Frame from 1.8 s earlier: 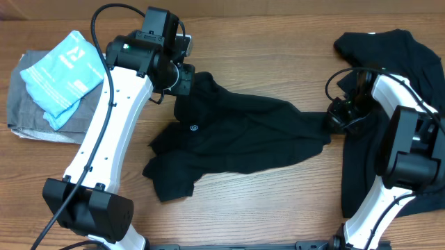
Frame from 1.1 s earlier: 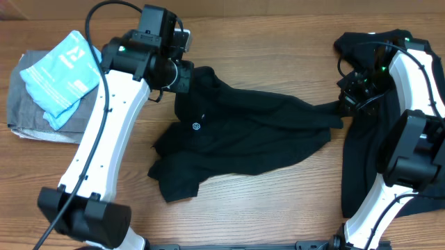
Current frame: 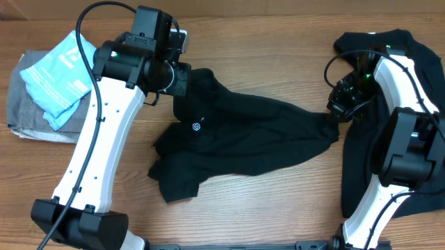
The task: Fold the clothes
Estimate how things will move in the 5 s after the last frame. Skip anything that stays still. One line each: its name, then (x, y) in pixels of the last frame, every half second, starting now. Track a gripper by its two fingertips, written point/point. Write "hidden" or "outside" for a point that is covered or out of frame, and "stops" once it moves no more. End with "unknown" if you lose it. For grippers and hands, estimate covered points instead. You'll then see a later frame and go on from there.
black polo shirt with white logo: (234, 135) (234, 128) (233, 117) (216, 120) (209, 168) (240, 191) (243, 166) (246, 142) (248, 133) stops
robot's left gripper: (180, 82)/(180, 82) (163, 66)/(163, 66) (131, 50)/(131, 50) (58, 77)/(59, 78) (16, 140)/(17, 140) (28, 166)/(28, 166) (85, 113)/(85, 113) (146, 51)/(146, 51) (167, 51)/(181, 49) (136, 59)/(160, 51) (143, 75)/(144, 75)
robot's right gripper: (326, 124)/(326, 124) (344, 107)/(344, 107) (376, 78)/(376, 78) (426, 78)/(426, 78) outside outside (430, 123)/(430, 123) (370, 73)/(370, 73) (322, 52)/(330, 56) (316, 48)/(339, 59) (359, 77)/(370, 85)

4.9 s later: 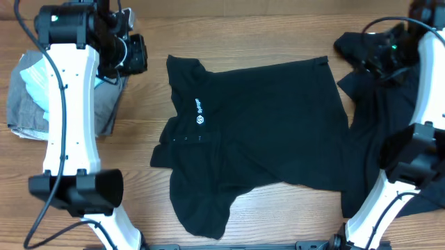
robot's left gripper: (143, 70)/(145, 69) (128, 95)/(130, 95) (141, 118)/(150, 114) (151, 145)/(164, 139) (149, 158)/(161, 150) (157, 157)/(161, 155) (150, 139)/(159, 135) (165, 125)/(175, 124) (178, 117)/(183, 116) (155, 119)/(161, 117) (159, 131)/(169, 129)
robot's right gripper: (356, 75)/(367, 83) (356, 101)/(370, 110) (345, 98)/(375, 117) (346, 92)/(376, 110) (347, 88)/(377, 107) stops

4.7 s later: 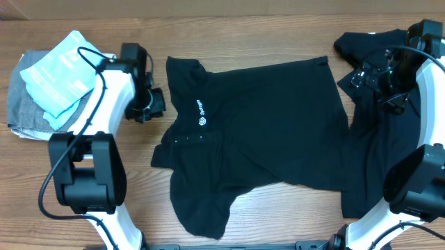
robot's left gripper: (152, 118)/(160, 116) (164, 135)/(170, 134) (177, 141)/(178, 141) (194, 144)/(195, 143) (198, 149)/(204, 149) (180, 142)/(189, 141) (174, 143)/(180, 142) (174, 148)/(175, 148) (137, 154)/(138, 154) (122, 158)/(130, 154) (134, 120)/(135, 120)

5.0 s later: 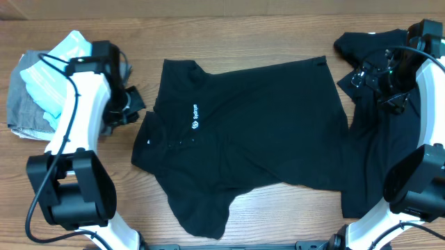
black polo shirt with white logo: (241, 136) (241, 136) (241, 136) (239, 136) (238, 135) (238, 135) (238, 135) (238, 135) (237, 119) stops
robot's left gripper: (134, 120)/(135, 120) (157, 135)/(157, 135) (147, 142)/(147, 142) (138, 141)/(138, 141) (148, 59)/(148, 59) (172, 79)/(172, 79) (181, 82)/(181, 82) (184, 79)/(185, 79) (189, 50)/(191, 50) (176, 49)/(200, 46) (141, 3)/outside

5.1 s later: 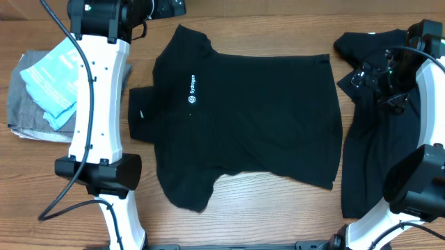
robot's right gripper: (347, 88)/(377, 107) (347, 88)/(377, 107) (347, 88)/(377, 107) (347, 88)/(377, 107) (347, 88)/(377, 107) (347, 88)/(377, 107) (346, 91)/(376, 109) (350, 124)/(350, 124) (327, 133)/(342, 141) (322, 135)/(334, 142) (319, 138)/(326, 141)

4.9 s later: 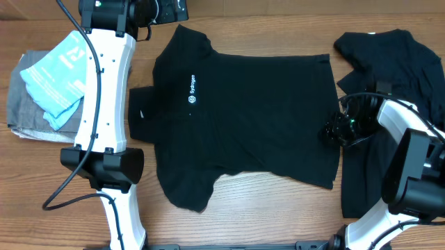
robot's right gripper: (318, 136)/(327, 141) (326, 131)/(329, 133) (329, 129)/(339, 134) (325, 135)/(333, 140) (321, 133)/(325, 136) (330, 123)/(330, 123) (337, 116)/(337, 116) (331, 103)/(353, 113) (351, 73)/(383, 88) stops

